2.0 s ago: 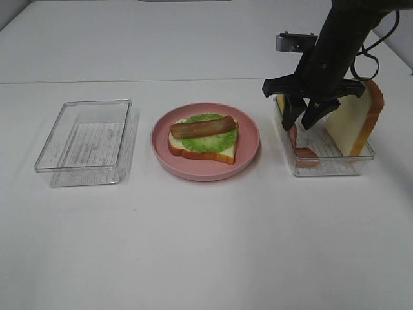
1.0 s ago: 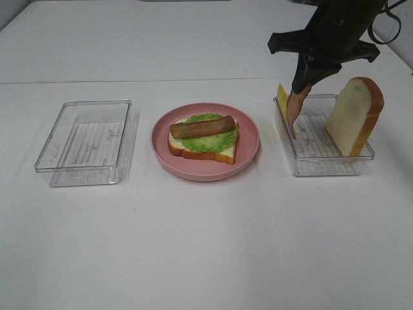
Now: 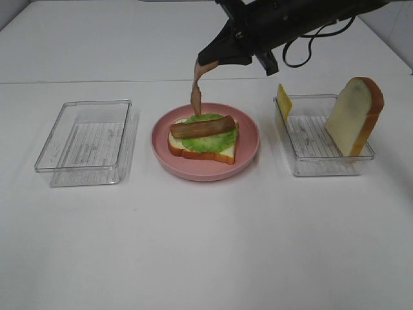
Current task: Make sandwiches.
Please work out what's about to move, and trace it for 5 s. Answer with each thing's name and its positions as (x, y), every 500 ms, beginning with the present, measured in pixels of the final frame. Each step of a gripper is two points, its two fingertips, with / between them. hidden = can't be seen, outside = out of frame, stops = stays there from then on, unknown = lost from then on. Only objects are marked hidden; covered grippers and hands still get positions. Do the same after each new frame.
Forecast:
bacon strip: (197, 84) (169, 104) (188, 113) (200, 120) (207, 126) (211, 128) (213, 128) stops
black robot gripper: (198, 61)/(201, 65) (173, 87)/(176, 91) (196, 106)/(199, 109) (214, 111)/(217, 114) (205, 109)/(232, 116) (221, 101)/(254, 104) (240, 91)/(277, 90) (260, 82)/(300, 75) (265, 91)/(299, 86) (270, 101)/(297, 99) (277, 106)/(288, 106)

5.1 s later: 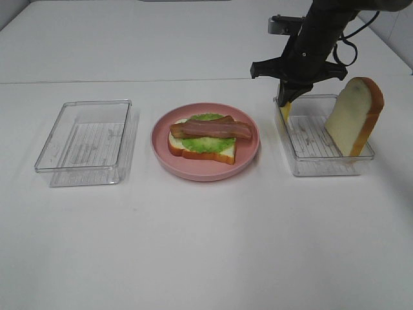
yellow cheese slice: (284, 107) (273, 80) (230, 51) (185, 97) (183, 118) (197, 122) (202, 127) (207, 131) stops
black robot gripper: (280, 107)/(284, 106) (271, 75)/(274, 75) (230, 41)/(232, 44) (183, 86)/(186, 90) (185, 109)/(188, 112) (205, 107)/(214, 108) (216, 88)/(240, 88) (226, 69)/(265, 68) (310, 46)/(358, 45) (349, 60)/(398, 61) (355, 81)/(390, 79)

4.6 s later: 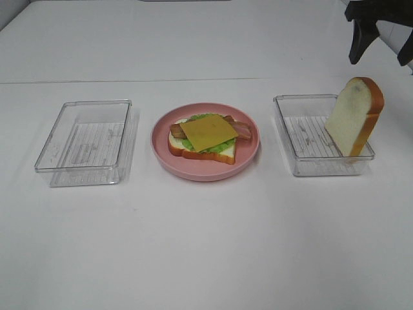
white bread slice: (354, 117) (354, 117) (354, 117) (343, 107) (306, 70) (249, 59) (209, 70) (195, 87) (192, 101) (193, 109) (197, 115)
black robot gripper: (353, 64)/(402, 65) (356, 85)/(387, 83) (358, 102)/(373, 97) (349, 92)/(363, 87) (317, 52)/(330, 50) (261, 43)/(274, 45) (222, 57)/(234, 62) (211, 75)/(224, 83) (208, 90)/(221, 98) (209, 98)/(222, 107) (210, 103)/(225, 114)

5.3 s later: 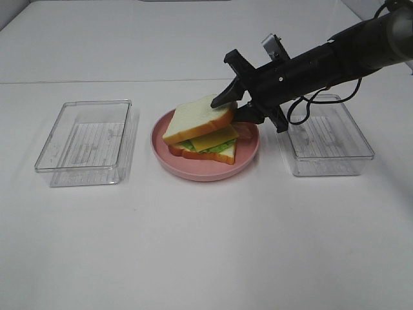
white bread slice: (199, 119) (202, 124) (202, 127) stops
black robot gripper: (211, 107)/(228, 119) (206, 110)/(237, 135) (226, 108)/(261, 126) (272, 85)/(316, 90) outside outside outside outside outside outside outside

